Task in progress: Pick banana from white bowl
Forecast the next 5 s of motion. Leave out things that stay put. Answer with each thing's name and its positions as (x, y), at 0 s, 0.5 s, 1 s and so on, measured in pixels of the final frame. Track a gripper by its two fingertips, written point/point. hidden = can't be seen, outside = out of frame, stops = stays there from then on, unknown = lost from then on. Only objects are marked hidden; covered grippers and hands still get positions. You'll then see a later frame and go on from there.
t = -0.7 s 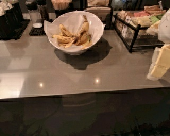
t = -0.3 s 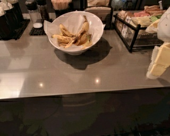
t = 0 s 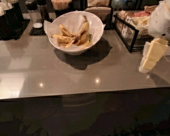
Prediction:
robot gripper: (136, 28)/(142, 71) (111, 22)/(123, 59) (91, 17)/(107, 51) (73, 13)/(92, 45) (68, 12)/(87, 43) (70, 12)/(86, 42) (70, 10)/(85, 40) (71, 17)/(80, 35) (70, 24)/(76, 37) (69, 31)/(74, 41) (68, 35)/(75, 43)

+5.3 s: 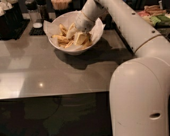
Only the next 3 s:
spotted ripe banana: (82, 32) (83, 35) (83, 34) (82, 32) (82, 30) (85, 29) (87, 28)
robot gripper: (68, 38)/(76, 45) (68, 40)/(74, 45) (71, 37)/(75, 42) (75, 31)/(79, 38) (79, 25)/(83, 34) (86, 22)/(87, 33) (93, 19)/(91, 33)

